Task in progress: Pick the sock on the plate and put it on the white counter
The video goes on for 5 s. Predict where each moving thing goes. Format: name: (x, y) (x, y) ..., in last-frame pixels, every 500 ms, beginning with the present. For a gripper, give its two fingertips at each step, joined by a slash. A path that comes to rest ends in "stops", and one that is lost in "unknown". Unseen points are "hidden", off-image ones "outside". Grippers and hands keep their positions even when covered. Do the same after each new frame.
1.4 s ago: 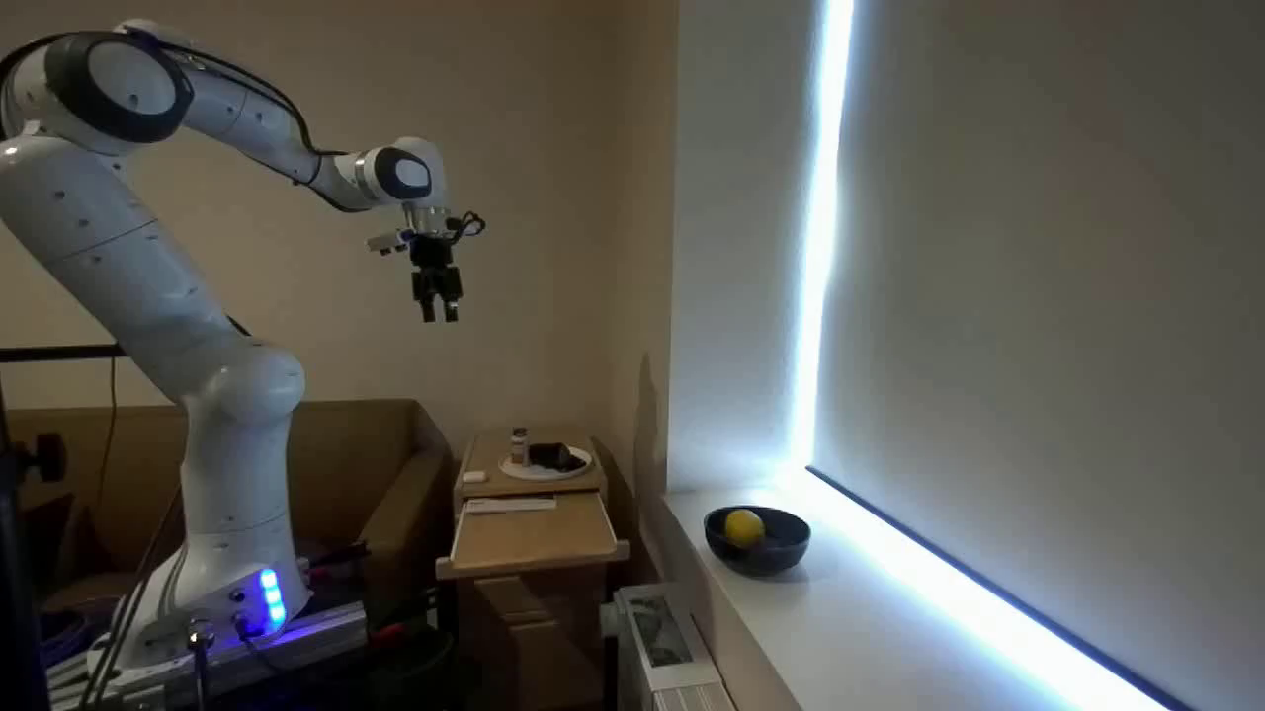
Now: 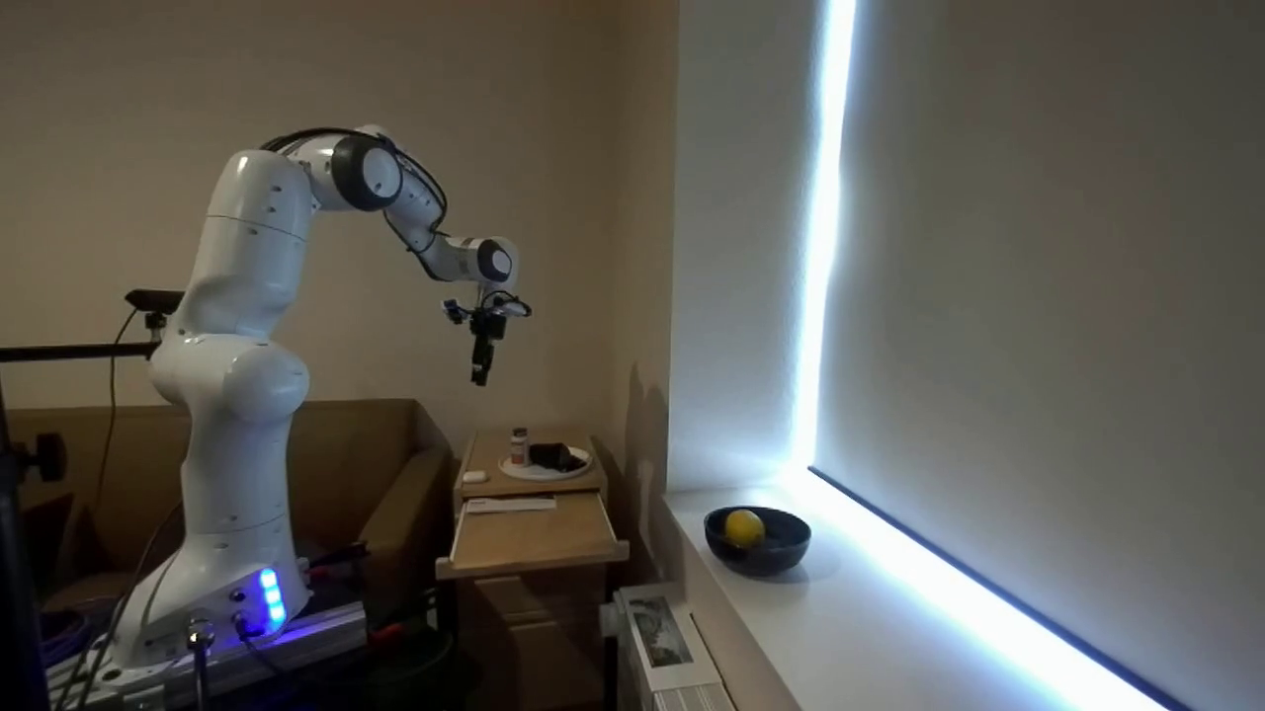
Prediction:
gripper: (478, 383)/(482, 386) (508, 413)/(522, 415) (516, 399)/(532, 396) (514, 404)/(531, 401) (519, 433)/(539, 425) (524, 443)/(544, 435) (541, 455)/(563, 444) (540, 457)/(559, 448) (546, 463)/(553, 460) (556, 442)/(557, 442) (556, 410)/(558, 409)

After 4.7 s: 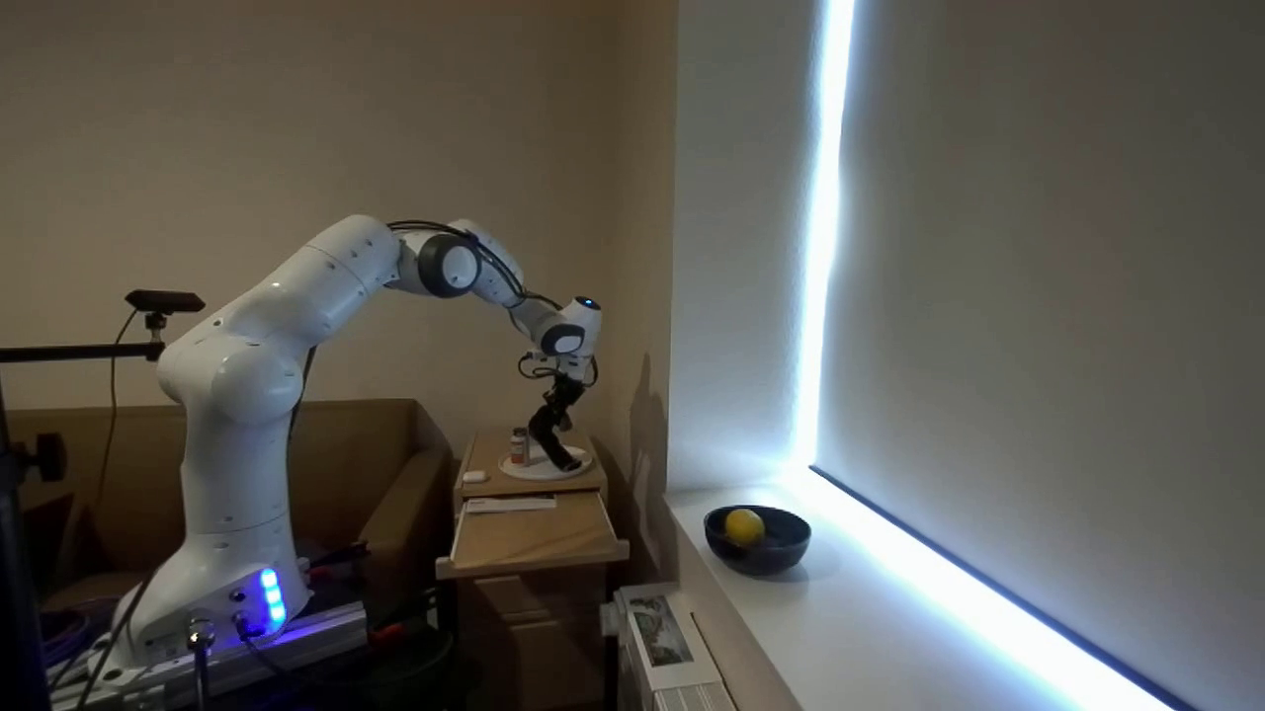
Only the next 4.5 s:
black sock: (551, 438) (557, 446) (564, 453) (572, 464) (616, 524) (639, 564) (652, 602) (654, 613) (657, 615) (666, 618)
gripper: (558, 420)/(559, 419) (564, 410)/(566, 410) (579, 417)/(581, 417) (585, 430)/(588, 430) (642, 517)/(645, 518) (661, 541)/(663, 542) (666, 582)/(668, 583) (672, 625)/(674, 627) (685, 608)/(703, 622) (679, 594)/(706, 621)

